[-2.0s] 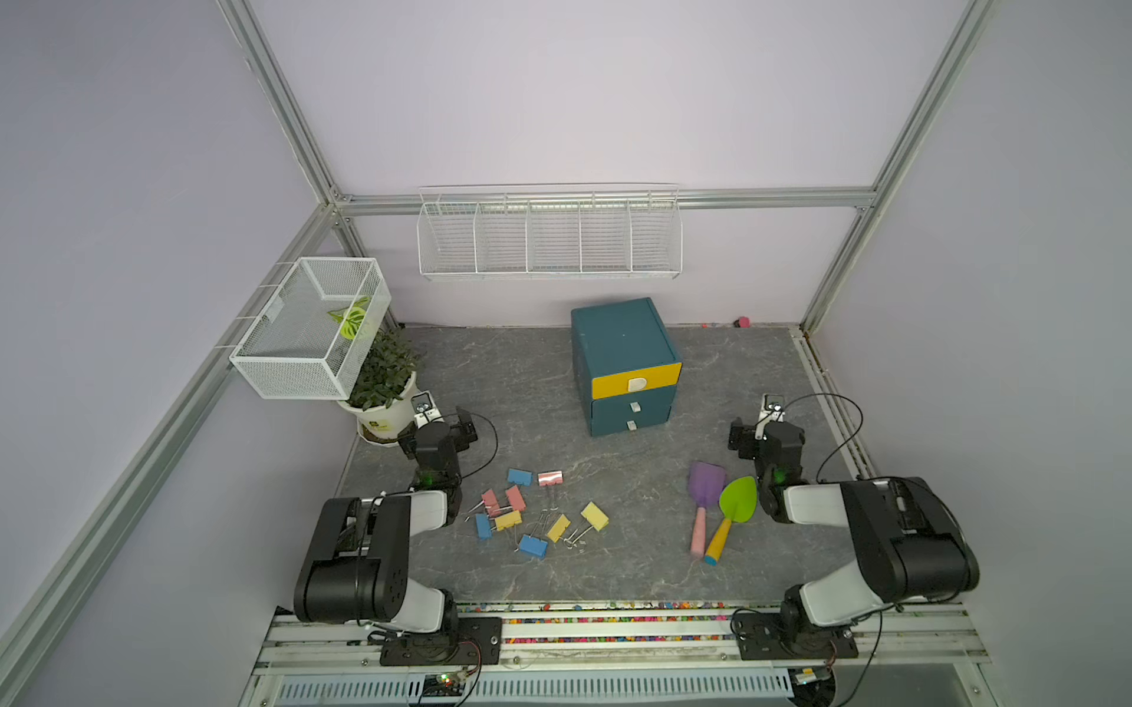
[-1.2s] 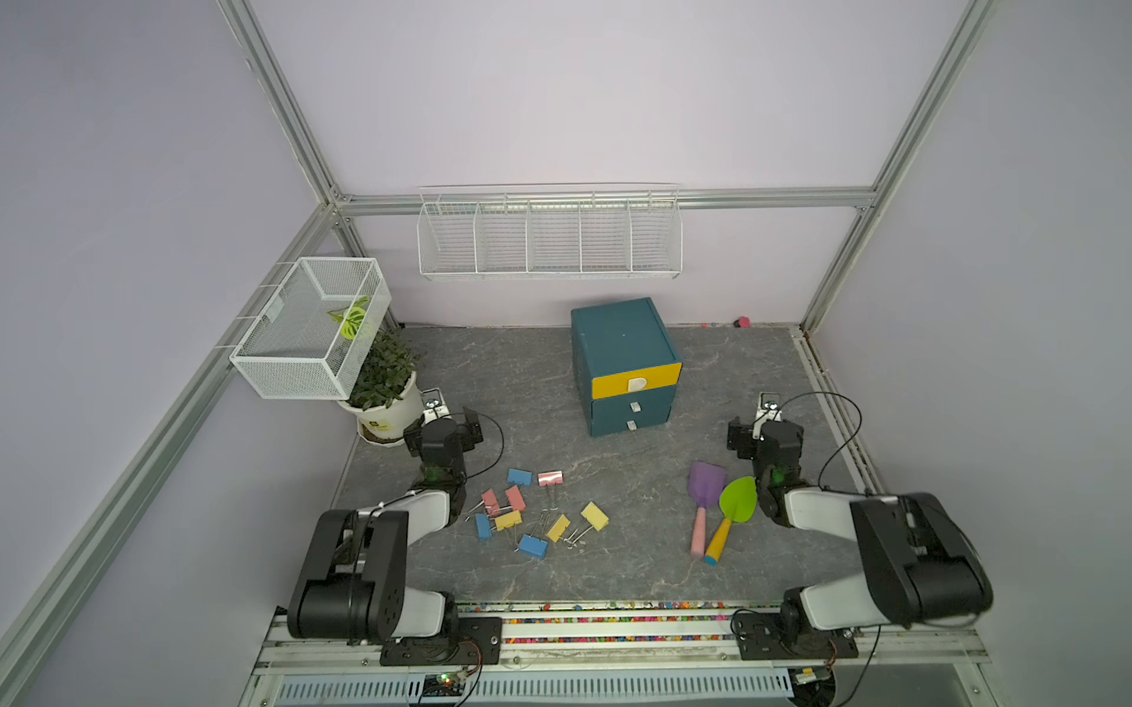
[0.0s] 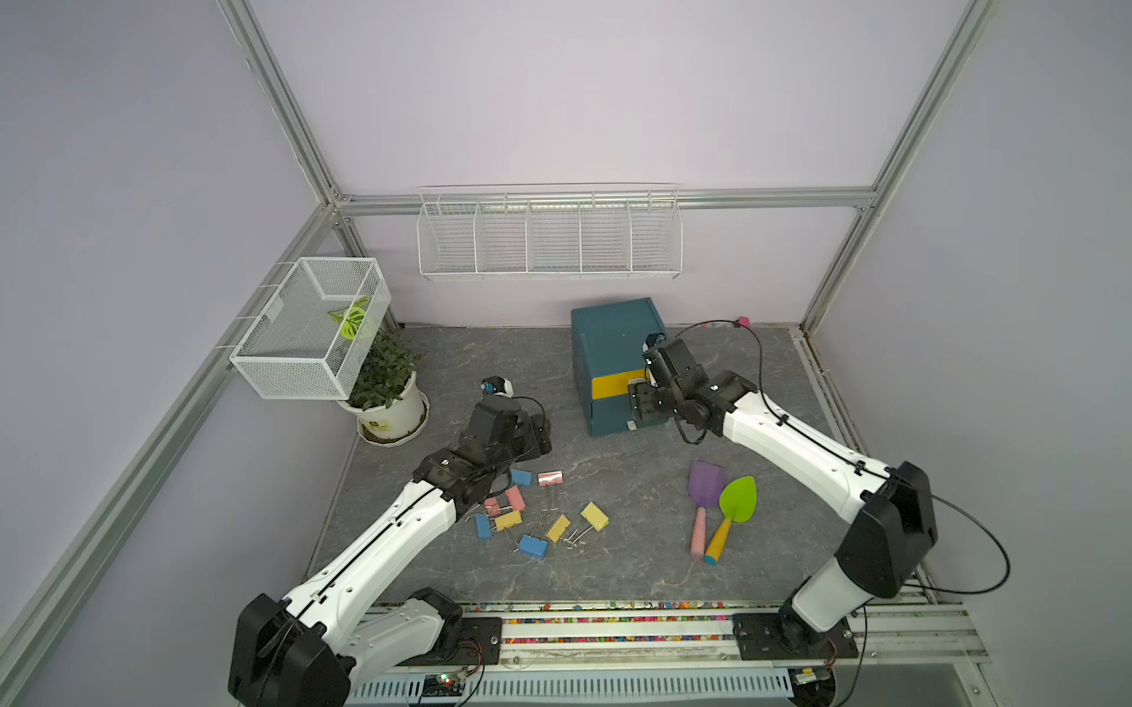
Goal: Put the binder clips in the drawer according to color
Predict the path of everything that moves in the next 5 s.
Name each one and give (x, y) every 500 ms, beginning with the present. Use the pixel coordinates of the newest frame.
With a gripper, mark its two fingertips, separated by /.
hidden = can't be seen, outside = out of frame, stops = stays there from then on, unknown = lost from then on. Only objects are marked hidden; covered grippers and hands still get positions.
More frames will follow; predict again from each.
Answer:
yellow drawer: (635, 376) (635, 376) (635, 376) (637, 380) (638, 383) (646, 393) (653, 404) stops
robot's left gripper: (514, 433)/(549, 425) (511, 435)/(546, 426) (511, 436)/(545, 427) (514, 436)/(548, 428) (516, 437)/(549, 428) (519, 441)/(551, 432) (523, 442)/(554, 434) (542, 451)/(572, 449) (573, 479)/(603, 490) (581, 509)/(617, 534) (586, 511)/(609, 528)
robot's right gripper: (632, 394)/(667, 390) (624, 391)/(656, 386) (625, 384)/(653, 380) (628, 383)/(647, 380) (633, 391)/(651, 387) (648, 411)/(667, 408) (657, 432)/(676, 428) (657, 435)/(680, 431) (668, 436)/(707, 432) (694, 447)/(739, 444) (694, 451)/(738, 448)

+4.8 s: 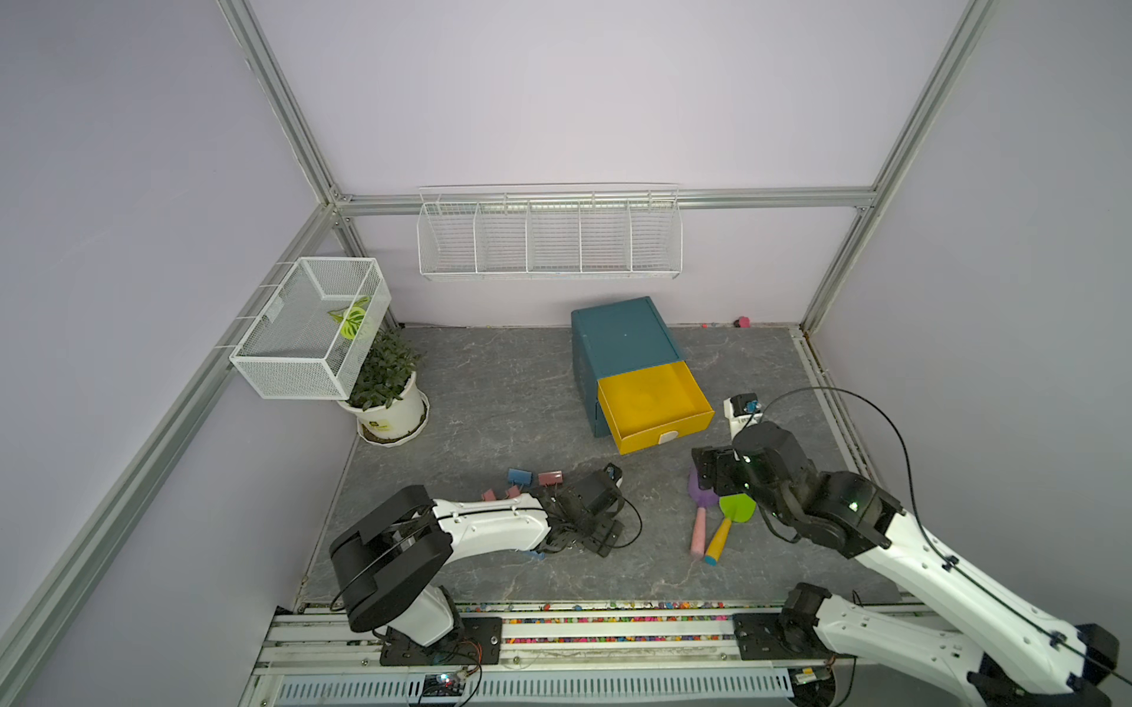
robot's left gripper: (582, 510)/(614, 534) (586, 504)/(607, 518) (576, 411)/(603, 417) (649, 361)/(674, 369) (644, 368)/(680, 385) (610, 362)/(657, 369) (542, 463)/(579, 450) (551, 526)/(577, 502) (563, 537)/(587, 509) (545, 547)/(572, 517) (548, 541)/(572, 510)
robot's right gripper: (694, 450)/(739, 447) (695, 455)/(736, 452) (704, 452)/(743, 449) (714, 454)/(751, 451) (710, 457)/(747, 453) (704, 459)/(742, 454) (688, 473)/(720, 459) (682, 489)/(709, 470) stops

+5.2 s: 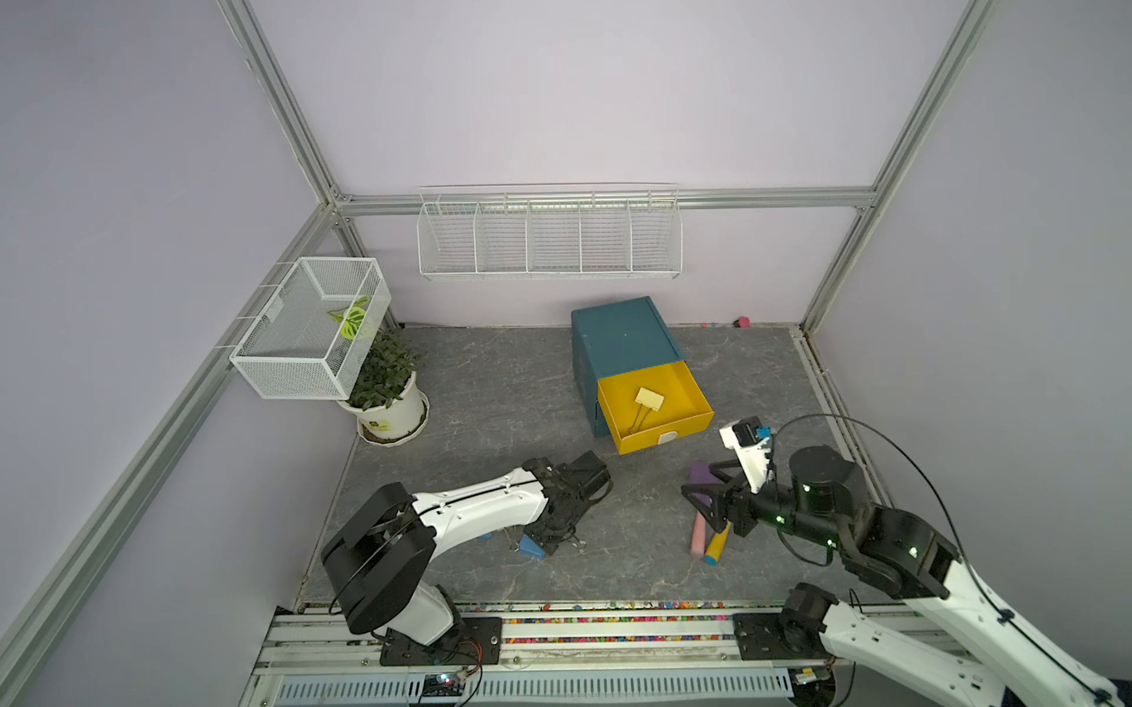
robot's left gripper: (549, 542)/(572, 512) (548, 543)/(568, 518) (549, 538)/(564, 519) (554, 473)/(571, 452) (612, 362)/(640, 355) (644, 373)/(669, 381) (632, 394)/(656, 404) (610, 380)/(654, 388) (521, 441)/(564, 427) (495, 519)/(535, 501) (486, 546)/(522, 525)

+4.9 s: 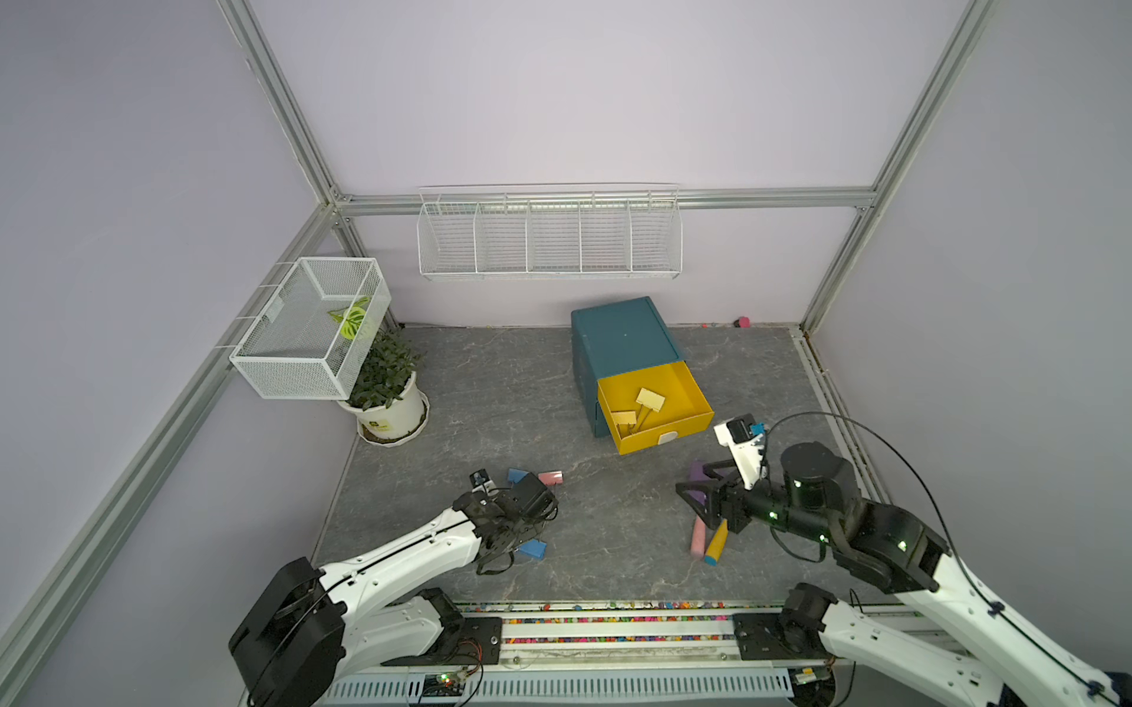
robot's left gripper: (489, 543)/(525, 523) (492, 536)/(527, 516) (494, 529)/(526, 511) (499, 526)/(523, 514) (503, 526)/(526, 514) (527, 454)/(551, 442) (623, 354)/(651, 354) (647, 372)/(673, 382) (635, 388)/(666, 402) (620, 367)/(661, 379) (544, 425)/(581, 422)
robot's right gripper: (676, 486)/(703, 470) (676, 487)/(702, 471) (674, 487)/(700, 471) (673, 486)/(700, 471) (673, 486)/(700, 471) (676, 483)/(703, 469) (696, 477)/(727, 467) (702, 477)/(732, 468) (696, 476)/(728, 469) (681, 466)/(710, 462) (660, 454)/(688, 447)

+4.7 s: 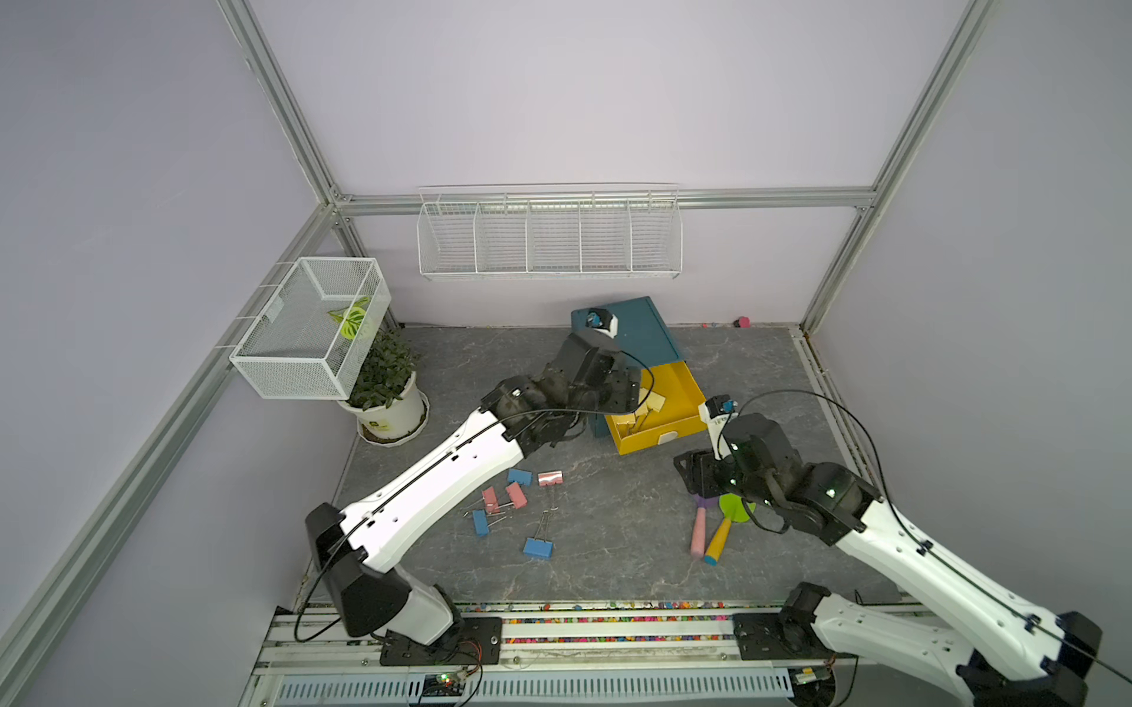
yellow drawer: (654, 407) (654, 407) (652, 403) (644, 393) (638, 384) (637, 380) stops
yellow binder clip: (651, 405) (651, 405) (649, 399) (644, 385) (642, 375) hidden hidden hidden hidden hidden hidden
yellow binder clip: (624, 419) (624, 419) (622, 413) (615, 396) (610, 382) hidden hidden hidden hidden hidden hidden
yellow binder clip: (639, 399) (639, 401) (636, 397) (631, 386) (628, 378) hidden hidden hidden hidden hidden hidden
robot's left gripper: (598, 372)/(639, 378) (531, 445)/(566, 440) (531, 455)/(563, 448) (536, 461)/(566, 453) (540, 473)/(568, 465) stops
robot's right gripper: (674, 459)/(703, 454) (656, 445)/(682, 439) (652, 430)/(678, 424) (643, 406)/(667, 402) (635, 390)/(657, 388) (631, 384)/(651, 384) (629, 382)/(650, 383) (647, 398)/(662, 406) (638, 402)/(646, 410) (640, 399)/(645, 406) (643, 400)/(644, 401)

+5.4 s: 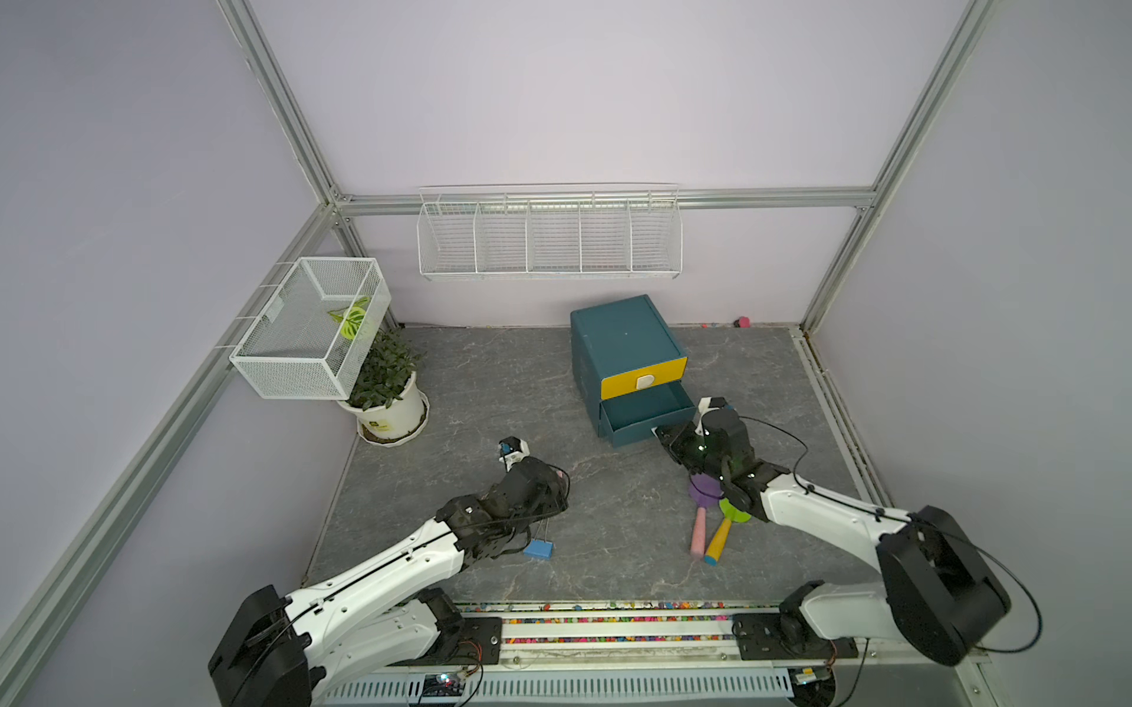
robot's left gripper: (536, 495)/(564, 484) (532, 508)/(561, 497) (531, 511)/(561, 500) (533, 509)/(565, 497) (535, 496)/(569, 484) (532, 485)/(570, 473) (538, 482)/(574, 472) (545, 479)/(567, 473) (554, 454)/(578, 447) (619, 395)/(645, 394) (635, 404)/(660, 410)
robot's right gripper: (656, 427)/(657, 428) (663, 449)/(664, 450) (669, 455)/(670, 456) (668, 456)/(671, 459) (673, 461)/(689, 472) (659, 488)/(689, 480) (656, 505)/(682, 490) (660, 509)/(685, 494) (665, 505)/(690, 491) (672, 504)/(696, 490) (674, 503)/(697, 490)

